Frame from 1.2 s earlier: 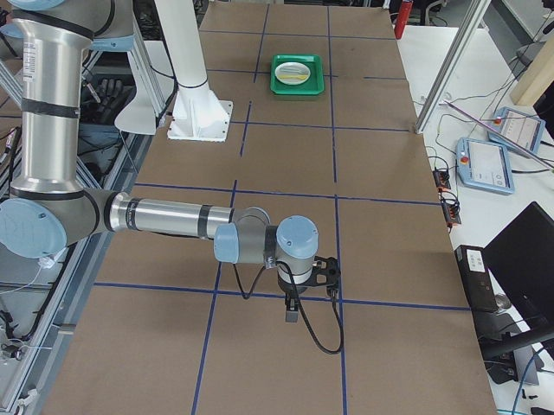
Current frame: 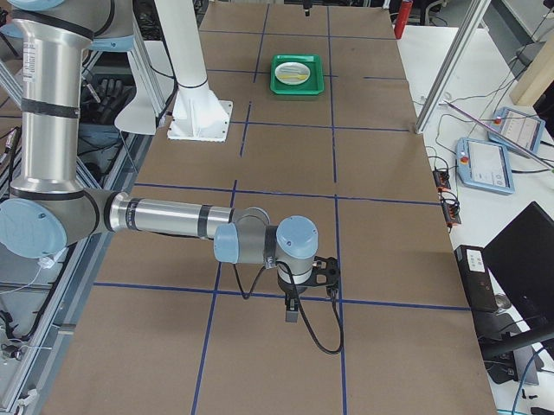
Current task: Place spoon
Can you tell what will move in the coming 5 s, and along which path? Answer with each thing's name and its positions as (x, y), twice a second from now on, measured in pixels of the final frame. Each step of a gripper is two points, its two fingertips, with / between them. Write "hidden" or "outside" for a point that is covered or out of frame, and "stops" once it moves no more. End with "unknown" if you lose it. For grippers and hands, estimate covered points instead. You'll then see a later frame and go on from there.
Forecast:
right gripper: (307, 16)/(307, 14) (299, 47)/(299, 45) (296, 61)/(296, 58) (293, 72)/(293, 69) (292, 78)/(292, 76) (292, 76)/(292, 74) (293, 76)/(293, 75) (296, 81)/(296, 80) (297, 85)/(297, 84) (297, 87)/(297, 86) outside

